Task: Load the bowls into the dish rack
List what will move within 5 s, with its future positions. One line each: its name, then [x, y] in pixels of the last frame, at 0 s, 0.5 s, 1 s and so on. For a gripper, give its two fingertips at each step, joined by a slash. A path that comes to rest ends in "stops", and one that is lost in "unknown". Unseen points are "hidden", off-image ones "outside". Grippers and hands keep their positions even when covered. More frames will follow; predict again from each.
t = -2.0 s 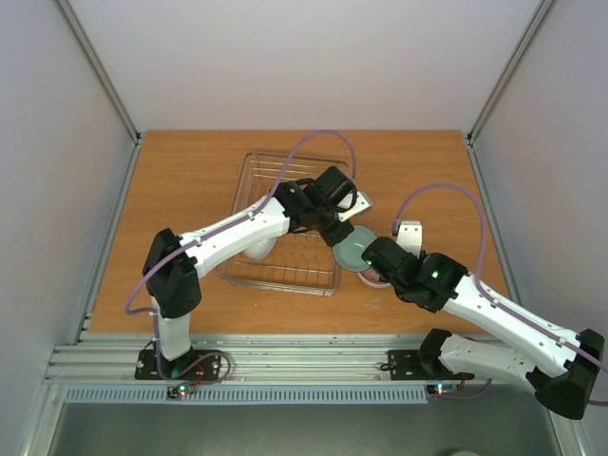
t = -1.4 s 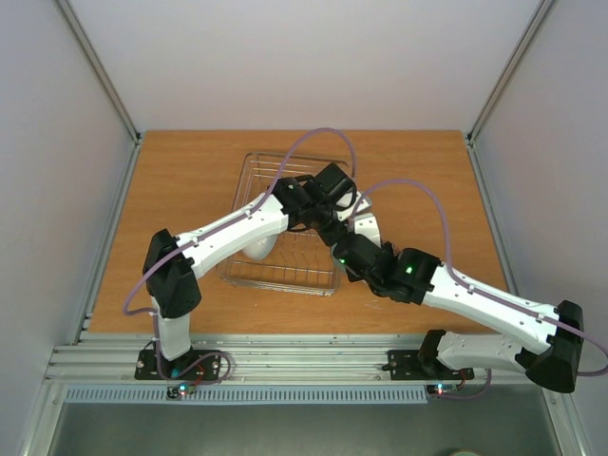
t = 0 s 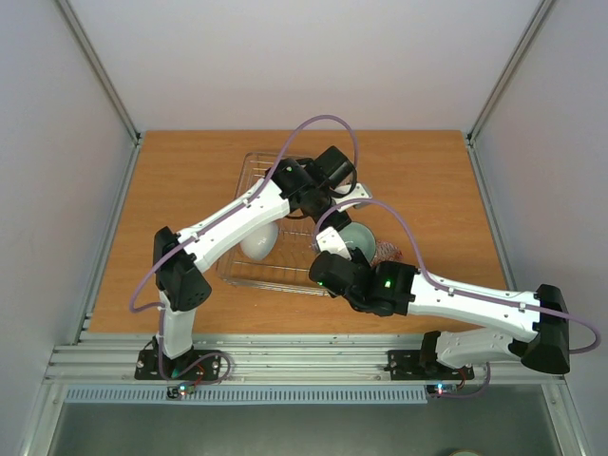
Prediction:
pale green bowl: [354, 243] [352, 239] [351, 239] [351, 240] [350, 244] [351, 247] [355, 245] [315, 243] [280, 240] [278, 236] [280, 234]
robot's left gripper: [344, 228]/[344, 228] [343, 224]/[343, 224] [342, 222]/[342, 222] [342, 223]/[342, 223] [346, 226]/[346, 226] [349, 225]/[350, 228] [311, 172]/[328, 193] [284, 166]/[305, 185] [284, 170]/[304, 189] [285, 172]/[305, 191] [286, 176]/[306, 194]
robot's right gripper: [322, 258]/[326, 253] [321, 256]/[324, 252] [320, 253]/[321, 253] [319, 263]/[330, 249] [324, 263]/[326, 261] [325, 262]/[325, 261] [328, 261]/[329, 260] [300, 262]/[301, 260] [277, 246]/[277, 245] [276, 245]/[276, 243] [276, 239]/[277, 238]

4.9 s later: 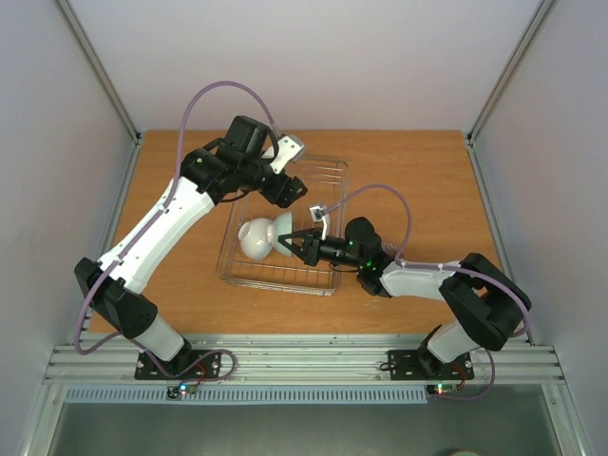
pale green bowl: [279, 234] [281, 234] [289, 244] [295, 262] [296, 268] [296, 268] [296, 268] [296, 268] [293, 270] [293, 270] [288, 259]
robot's right gripper: [277, 238]/[278, 237] [278, 238]/[279, 237] [285, 240]/[291, 230] [287, 231]/[287, 231] [280, 238]/[287, 229] [297, 257]/[304, 248] [294, 268]/[299, 259] [289, 267]/[293, 260] [287, 264]/[288, 263] stops

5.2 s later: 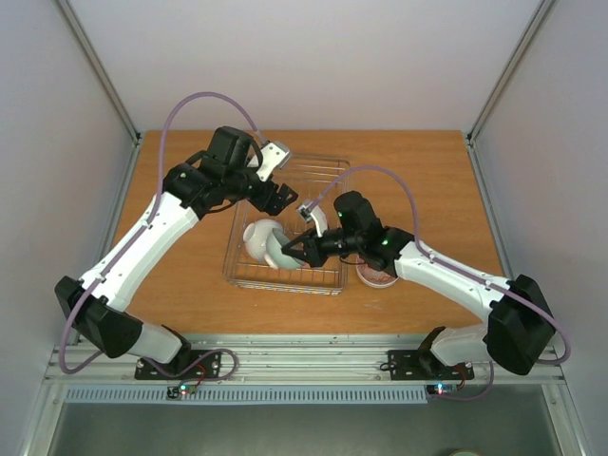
pale green bowl: [283, 250] [290, 233] [295, 217] [302, 213] [306, 214] [306, 217] [304, 224] stops
robot's right gripper: [279, 249]/[279, 248] [279, 231]/[279, 230] [306, 211]/[306, 211] [311, 211]/[311, 211] [318, 211]/[318, 211] [318, 210]/[318, 209] [316, 215]/[316, 215] [313, 220]/[313, 220] [315, 223]/[315, 223] [319, 229]/[319, 229] [312, 220]/[312, 220]

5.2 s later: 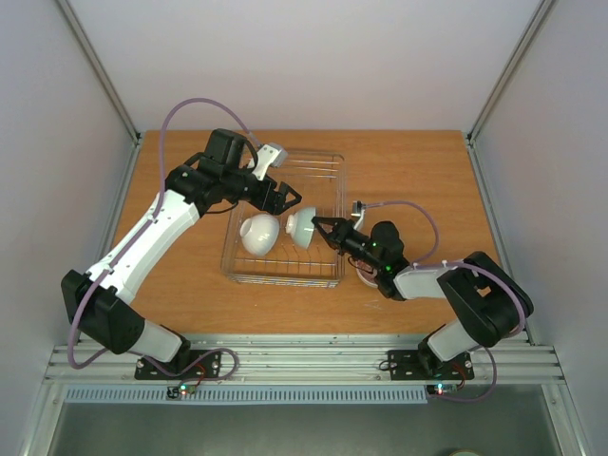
robot's left gripper: [278, 186]/[300, 200] [278, 186]/[300, 200] [278, 186]/[300, 200] [279, 186]/[300, 200] [290, 195]/[310, 209] [301, 201]/[321, 217] [300, 201]/[320, 216] [300, 200]/[320, 216] [300, 200]/[320, 216] [314, 211]/[332, 229] [327, 221]/[344, 242]
robot's right gripper: [310, 219]/[311, 219] [311, 226]/[316, 227] [322, 229]/[331, 230] [347, 227]/[360, 228] [380, 257]/[394, 258] [391, 270]/[401, 271] [390, 269]/[396, 269] [389, 268]/[395, 268] [392, 266]/[392, 266] [403, 243]/[403, 243] [387, 255]/[399, 255]

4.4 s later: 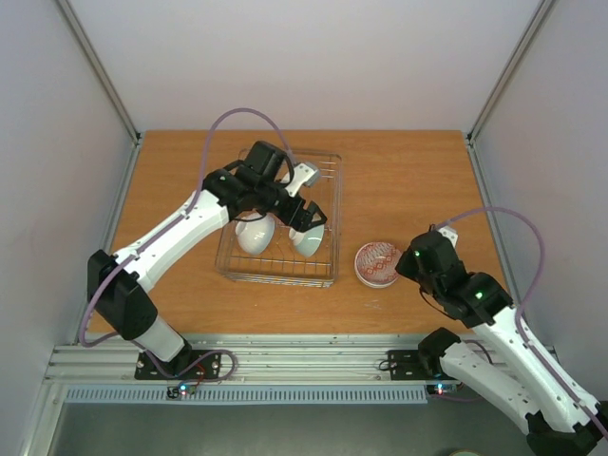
red and blue patterned bowl: [378, 263] [378, 263] [378, 262] [381, 259] [384, 255] [366, 244] [351, 240] [343, 241] [340, 241] [339, 240] [325, 214]
robot's left gripper: [307, 206]/[326, 223] [328, 222]/[345, 243] [327, 220]/[344, 242] [326, 220]/[343, 242] [326, 220]/[343, 242] [320, 213]/[334, 241] [304, 203]/[321, 228] [322, 216]/[329, 236] [328, 232]/[334, 247] [326, 234]/[331, 241] [321, 222]/[331, 234]
robot's right gripper: [401, 248]/[401, 248] [389, 249]/[401, 249] [385, 263]/[396, 263] [389, 268]/[393, 268] [400, 263]/[400, 263] [391, 242]/[391, 242] [366, 237]/[366, 237] [361, 238]/[361, 237] [359, 238]/[359, 238] [358, 236]/[358, 236] [354, 239]/[365, 229]

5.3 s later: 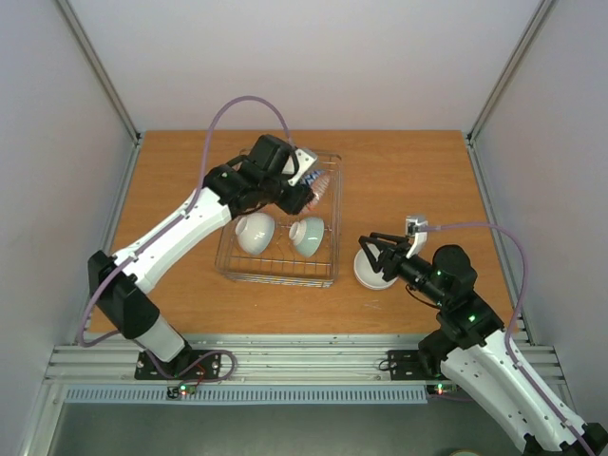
red and blue patterned bowl: [313, 189] hidden hidden hidden hidden hidden hidden [270, 199] stops
robot's left gripper: [296, 185]/[312, 198] [270, 164]/[281, 181] [260, 160]/[269, 177] [262, 173]/[270, 190] [261, 176]/[269, 192] [262, 176]/[272, 196] [262, 184]/[275, 212] [276, 191]/[294, 218] [291, 192]/[311, 217] [298, 192]/[318, 216] [299, 199]/[318, 222]
robot's right gripper: [357, 241]/[368, 230] [364, 252]/[376, 241] [371, 261]/[383, 250] [372, 263]/[384, 252] [375, 263]/[387, 252] [376, 264]/[389, 253] [377, 264]/[389, 253] [375, 260]/[388, 250] [384, 253]/[394, 251] [385, 265]/[396, 264] [386, 270]/[395, 269]

